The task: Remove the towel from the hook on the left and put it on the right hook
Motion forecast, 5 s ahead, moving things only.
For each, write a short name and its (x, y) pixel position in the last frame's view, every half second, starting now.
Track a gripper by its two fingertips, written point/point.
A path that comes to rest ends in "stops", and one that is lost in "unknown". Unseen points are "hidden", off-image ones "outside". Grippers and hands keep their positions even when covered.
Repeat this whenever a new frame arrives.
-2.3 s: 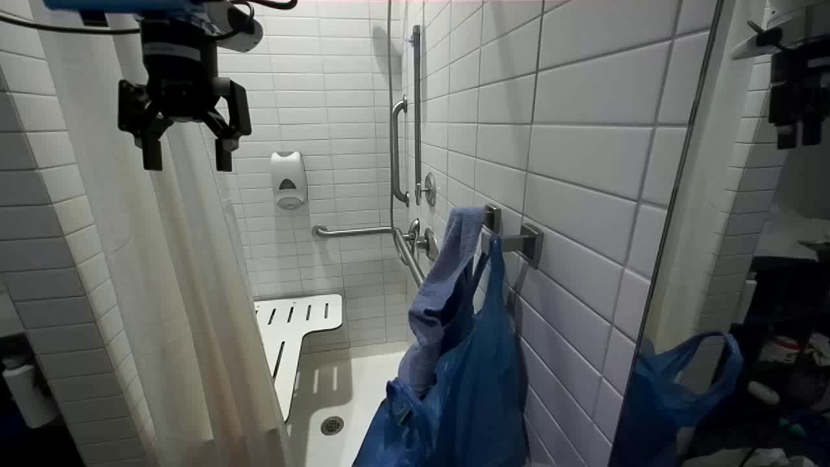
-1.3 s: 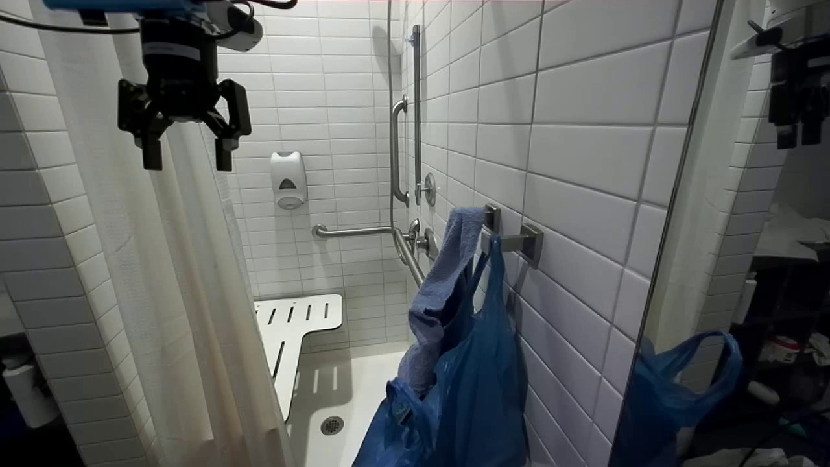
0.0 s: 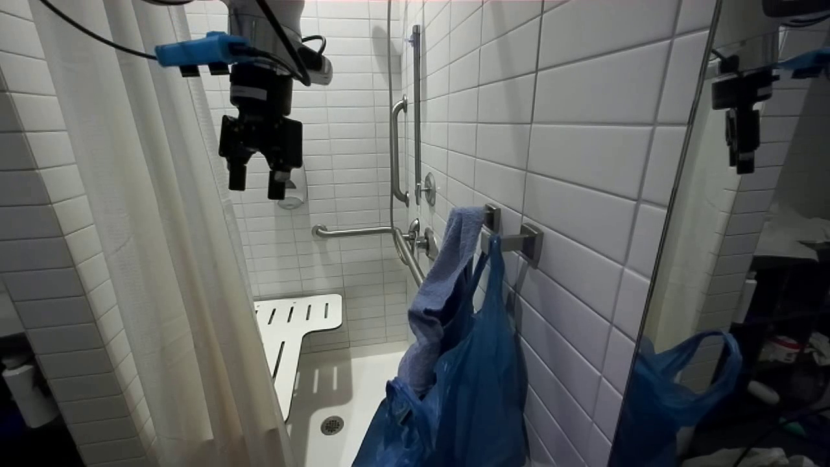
gripper: (276, 204)/(240, 195) (293, 208)/(276, 199) (320, 213)/(315, 207) (349, 230)/(353, 229) (366, 254)/(374, 255) (394, 254)/(401, 253) (427, 241)/(420, 234) (427, 250)/(416, 240) (432, 268)/(421, 257) (433, 281)/(421, 269) (434, 283)/(422, 270)

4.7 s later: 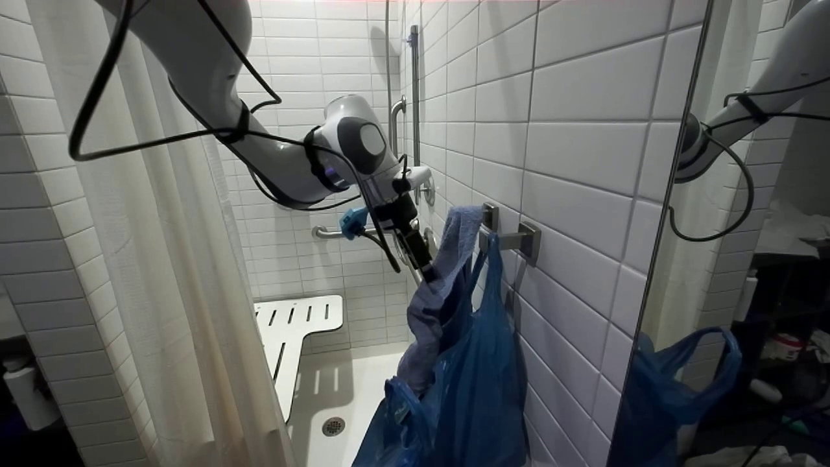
blue towel: (440, 315) (440, 315) (433, 309) (426, 302) (419, 296) (412, 293) (361, 297) (340, 306) (320, 314) (311, 297) (275, 289)
gripper: (433, 281)/(420, 269) (435, 285)/(423, 272) (437, 290)/(431, 284) (424, 283)/(423, 282) (397, 255)/(396, 255) (383, 239)/(382, 238) (340, 194)/(339, 193) (305, 180)/(304, 179) (302, 151)/(301, 150) (278, 110)/(276, 109) (259, 77)/(257, 76)

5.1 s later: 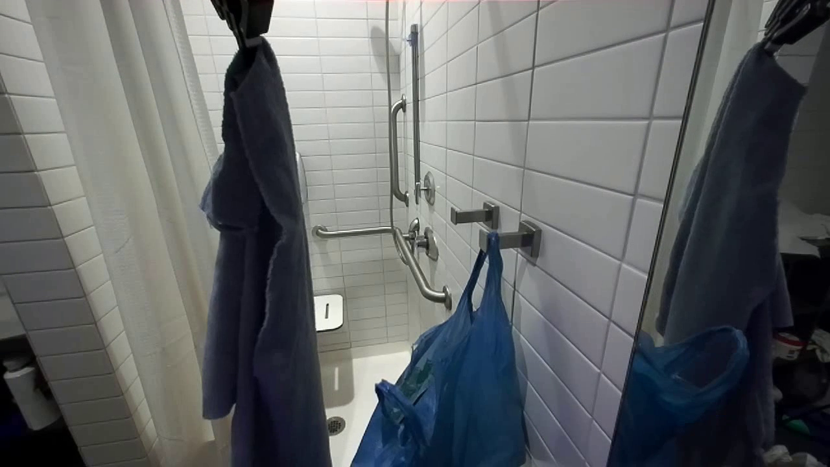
blue towel: (263, 288) (289, 281) (314, 275) (333, 280) (348, 294) (360, 306) (371, 316) (383, 317) (407, 320) (430, 327) (441, 334)
gripper: (258, 71)/(257, 70) (261, 54)/(259, 53) (285, 53)/(284, 52) (322, 69)/(321, 68) (347, 97)/(346, 95) (379, 145)/(378, 143) (400, 164)/(399, 162) (411, 153)/(410, 151) (458, 154)/(457, 152) (500, 170)/(499, 168) (524, 194)/(523, 193)

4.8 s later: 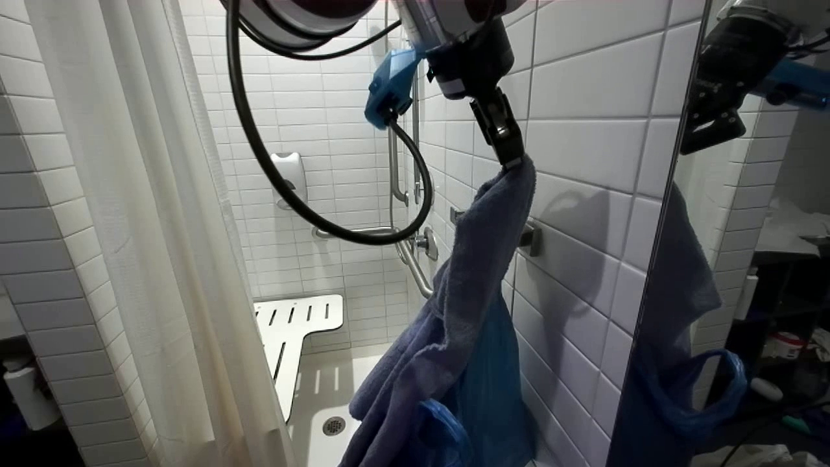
blue towel: (440, 330) (442, 338) (441, 339) (442, 340) (443, 356) (425, 402) hidden hidden hidden hidden hidden
gripper: (520, 182)/(519, 180) (521, 203)/(521, 202) (518, 203)/(517, 202) (519, 204)/(518, 203) (537, 226)/(537, 224) (542, 247)/(537, 235) (544, 253)/(532, 221) (530, 248)/(515, 214) (462, 235)/(446, 208) (385, 242)/(362, 219) (339, 255)/(307, 234)

